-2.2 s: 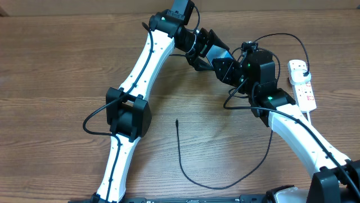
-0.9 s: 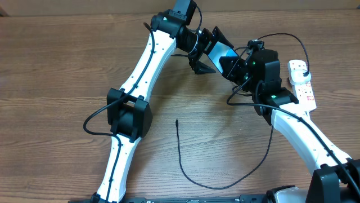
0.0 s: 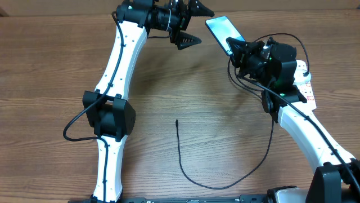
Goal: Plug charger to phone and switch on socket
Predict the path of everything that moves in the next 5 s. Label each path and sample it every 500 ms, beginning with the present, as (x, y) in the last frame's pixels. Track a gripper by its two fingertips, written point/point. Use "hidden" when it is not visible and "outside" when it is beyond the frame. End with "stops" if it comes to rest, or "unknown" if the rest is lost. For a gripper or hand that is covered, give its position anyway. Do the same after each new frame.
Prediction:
blue-screen Galaxy smartphone: (226, 36) (217, 35) (217, 34) (217, 33) (217, 32) (218, 30) (154, 19) (143, 23) stops
robot's left gripper: (201, 39)/(213, 13) (206, 33)/(219, 7) (210, 31)/(220, 11) (216, 29)/(222, 19) (219, 24)/(219, 24) (219, 22)/(219, 21) (157, 7)/(157, 7) (149, 5)/(149, 5) stops
robot's right gripper: (227, 42)/(227, 42) (220, 41)/(220, 41) (218, 39)/(218, 39) (217, 39)/(217, 39) (218, 37)/(217, 40) (223, 23)/(210, 50) (213, 30)/(210, 52) (193, 66)/(208, 81) (178, 114)/(203, 116) (174, 128)/(200, 128) (171, 131)/(196, 128)

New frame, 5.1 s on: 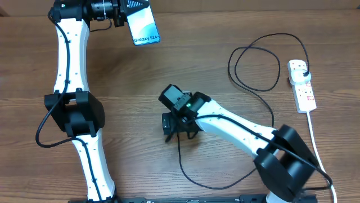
blue-screen Galaxy smartphone: (142, 23) (142, 23) (142, 23) (142, 23) (142, 23) (139, 21) (136, 18) (135, 13) (148, 16) (145, 14) (142, 13)
black charging cable plug: hidden hidden hidden hidden hidden hidden (156, 76) (151, 58) (154, 46) (154, 43) (159, 39)
robot's left gripper: (147, 5)/(147, 4) (147, 5)/(147, 4) (147, 5)/(147, 4) (147, 5)/(147, 4) (147, 5)/(147, 5) (147, 5)/(147, 5) outside outside outside outside outside
robot's right gripper: (170, 128)/(195, 125) (174, 131)/(192, 128) (171, 130)/(186, 128) (176, 130)/(179, 129) (176, 129)/(176, 129) (168, 118)/(168, 118) (159, 84)/(159, 84) (154, 66)/(154, 66) (156, 55)/(156, 55) (156, 52)/(156, 52) (159, 49)/(159, 49)

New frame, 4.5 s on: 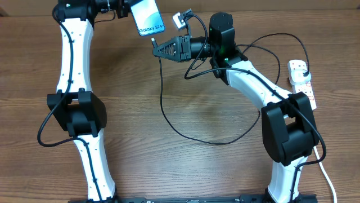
blue-screen Galaxy smartphone: (145, 14) (142, 13) (145, 13) (148, 14) (150, 14) (151, 16) (152, 17) (153, 18) (158, 21) (150, 21) (147, 23)
black charging cable plug: (154, 43) (159, 39) (158, 38) (158, 37) (159, 38) (159, 39) (159, 41) (159, 43) (163, 46) (156, 46) (154, 48)
robot's right gripper: (156, 52)/(156, 52) (159, 49)/(159, 49) (159, 48)/(159, 48) (159, 47)/(159, 47) (159, 48)/(159, 48) (159, 49)/(159, 49) (159, 49)/(159, 49) (159, 50)/(159, 50) (160, 44)/(161, 46) (164, 38)/(167, 43) (192, 52)/(204, 66)

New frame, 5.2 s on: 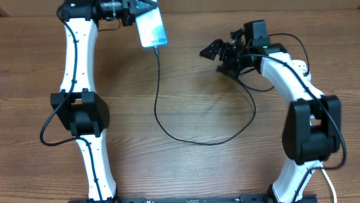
blue-screen Galaxy smartphone: (150, 25) (176, 58) (188, 70) (192, 75) (191, 80) (190, 84) (191, 84) (191, 85) (190, 86) stops
black charging cable plug: (156, 51) (177, 84) (188, 95) (193, 98) (194, 102) (193, 106) (193, 106) (192, 107) stops
robot's left gripper: (158, 8)/(158, 7) (187, 51)/(187, 51) (197, 62)/(197, 62) (196, 65)/(196, 65) (193, 73)/(194, 73) (192, 76)/(194, 74) (190, 77)/(199, 73) (187, 78)/(205, 68) (180, 83)/(200, 73) (166, 87)/(188, 77) (156, 52)/(183, 49)
robot's right gripper: (203, 55)/(219, 67) (217, 47)/(238, 56) (217, 49)/(238, 58) (218, 50)/(239, 60) (218, 51)/(239, 61) stops

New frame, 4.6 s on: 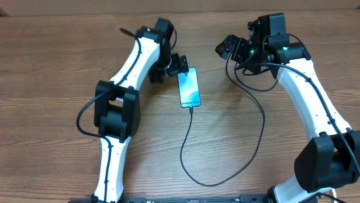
robot's left gripper: (163, 82)/(186, 74) (153, 50)/(181, 47) (150, 48)/(179, 47) stops
robot's right gripper: (218, 51)/(239, 61) (218, 53)/(240, 63) (229, 58)/(251, 68) (304, 48)/(325, 64) (311, 57)/(329, 72) (304, 61)/(320, 75) (303, 63)/(318, 77) (296, 67)/(312, 80) (294, 70)/(310, 82) (293, 71)/(310, 83) (293, 73)/(310, 85)

